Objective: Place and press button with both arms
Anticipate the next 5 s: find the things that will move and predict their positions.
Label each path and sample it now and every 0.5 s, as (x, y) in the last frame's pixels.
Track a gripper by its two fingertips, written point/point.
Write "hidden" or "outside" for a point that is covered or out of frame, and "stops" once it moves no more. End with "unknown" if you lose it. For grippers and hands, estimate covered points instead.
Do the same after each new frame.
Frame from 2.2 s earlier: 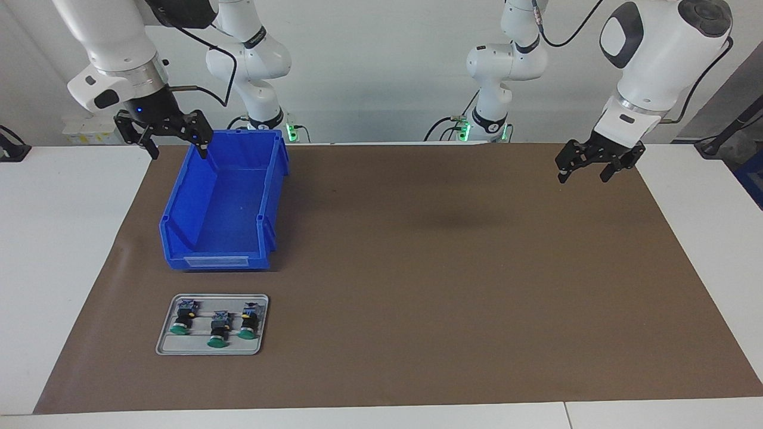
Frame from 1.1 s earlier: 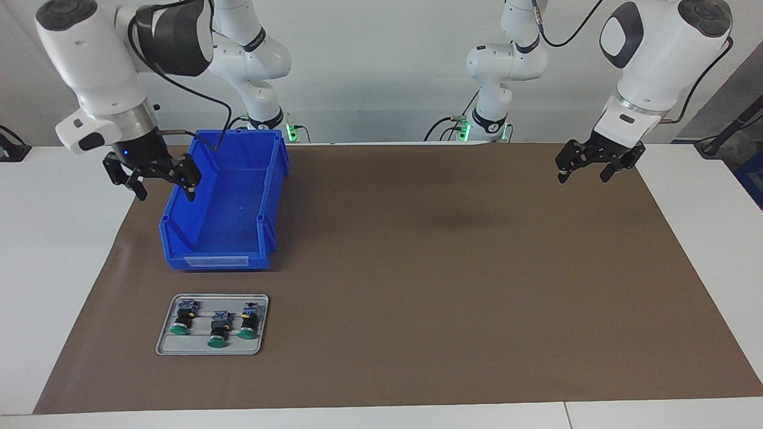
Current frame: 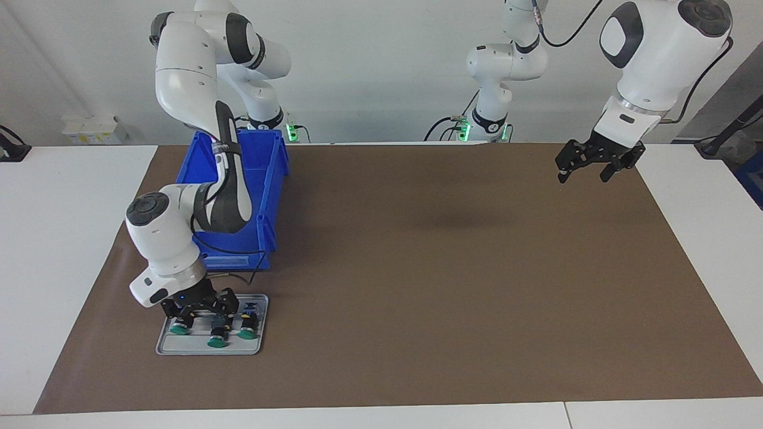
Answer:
green-capped push button: (219, 329) (219, 329) (214, 329) (193, 329) (239, 290) (314, 265) (393, 245) (408, 244) (411, 247) stops
robot's left gripper: (564, 179)/(604, 178) (564, 179)/(604, 178) (564, 179)/(604, 178) (564, 179)/(604, 178) (564, 179)/(604, 178) (564, 179)/(604, 178) (564, 179)/(604, 178) (564, 179)/(604, 178) (560, 179)/(599, 178) (543, 180)/(584, 181) (522, 184)/(564, 190)
robot's right gripper: (191, 324)/(228, 322) (198, 328)/(229, 326) (208, 328)/(225, 327) (196, 324)/(212, 327) (236, 279)/(244, 290) (354, 245)/(358, 258) (404, 240)/(407, 251) (416, 245)/(420, 255) (415, 248)/(418, 258) (416, 247)/(420, 260) (397, 232)/(409, 254)

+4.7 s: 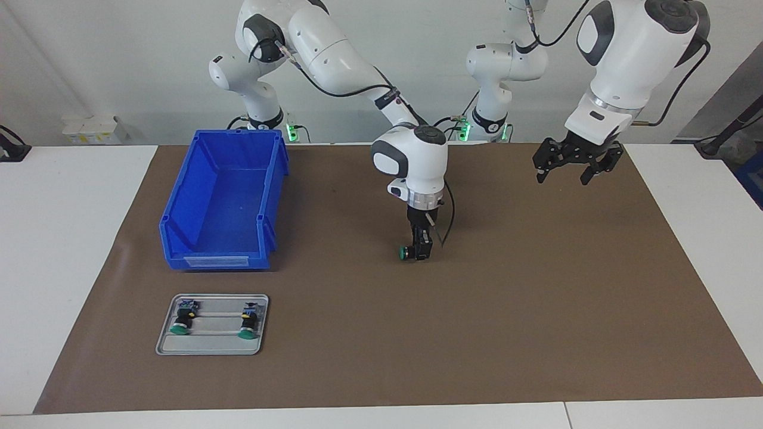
robot's left gripper: (535, 180)/(577, 182) (508, 189)/(549, 197) (450, 217)/(484, 236) (423, 218)/(446, 242) (409, 238)/(425, 262) (407, 242)/(422, 266) (401, 245)/(415, 269) (400, 246)/(413, 270) (400, 250)/(410, 268) (401, 255)/(407, 267) (402, 259)/(408, 270)
robot's right gripper: (416, 243)/(422, 260) (371, 225)/(385, 246) (285, 219)/(308, 239) (199, 190)/(235, 200) (156, 169)/(199, 173) (154, 167)/(199, 168) (156, 168)/(201, 169) stops

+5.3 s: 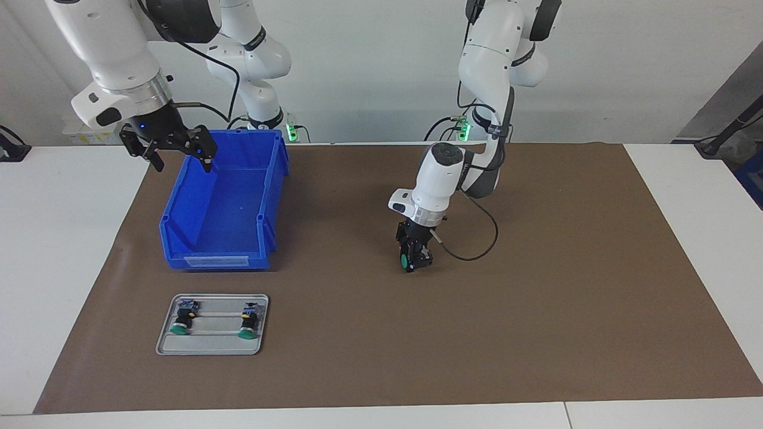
green-capped push button: (414, 259) (427, 262) (455, 257) (473, 247) (474, 240) (468, 225) (461, 200) (467, 188) (464, 185) (457, 184) (455, 191)
robot's left gripper: (402, 261)/(408, 271) (417, 270)/(425, 280) (445, 251)/(453, 264) (462, 246)/(469, 260) (464, 236)/(471, 249) (450, 216)/(456, 228) (451, 194)/(455, 207) (458, 179)/(461, 192) (451, 175)/(455, 188) stops

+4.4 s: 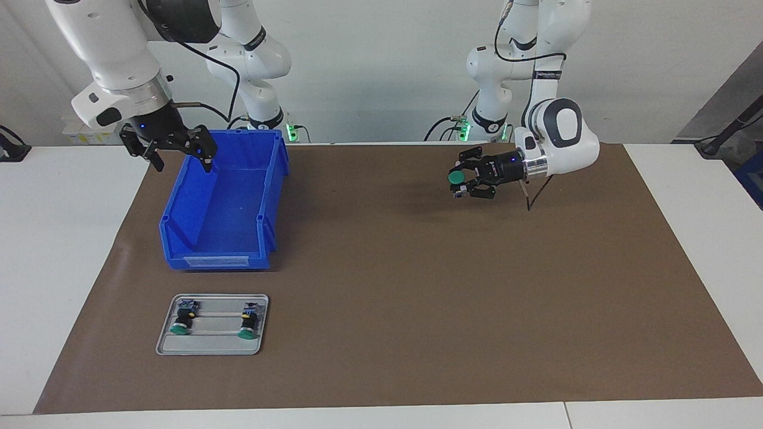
green-capped push button: (458, 184) (455, 190) (453, 197) (451, 204) (444, 222) (436, 240) (430, 255) (428, 255) (424, 246) (427, 242) (427, 240)
robot's left gripper: (448, 175)/(452, 188) (450, 175)/(454, 189) (452, 174)/(456, 188) (440, 196)/(446, 208) (430, 225)/(437, 238) (429, 243)/(437, 255) (418, 254)/(426, 266) (416, 251)/(425, 262) (412, 242)/(420, 254) (417, 237)/(424, 248) (419, 235)/(426, 247)

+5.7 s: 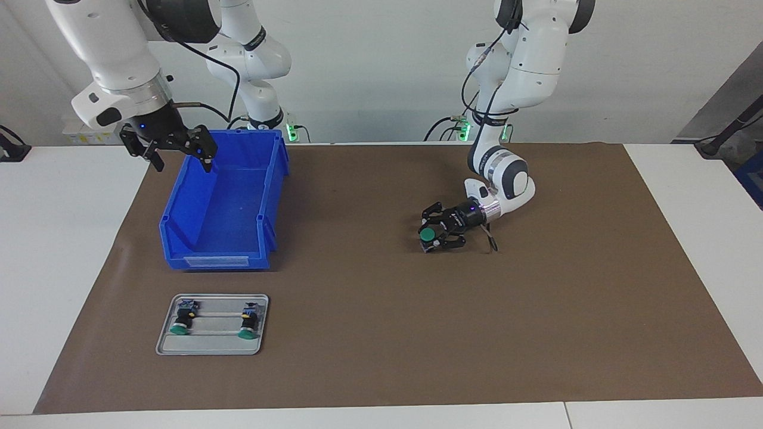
robot's left gripper: (418, 234)/(425, 246) (417, 230)/(426, 245) (415, 227)/(427, 245) (413, 220)/(429, 247) (414, 219)/(431, 246) (421, 219)/(440, 246) (423, 226)/(448, 256) (414, 227)/(443, 250) (426, 234)/(456, 255) (440, 237)/(475, 263) (445, 234)/(478, 263)

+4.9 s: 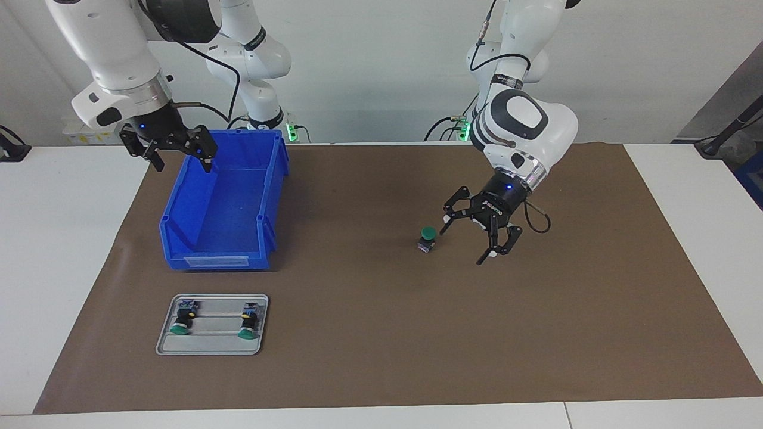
robot's left gripper: (445, 235)/(479, 263) (461, 221)/(491, 255) (469, 196)/(502, 226) (463, 181)/(500, 201) (488, 170)/(525, 186) (482, 180)/(521, 187) (444, 212)/(465, 213) (433, 225)/(434, 225) (425, 222)/(425, 222) stops

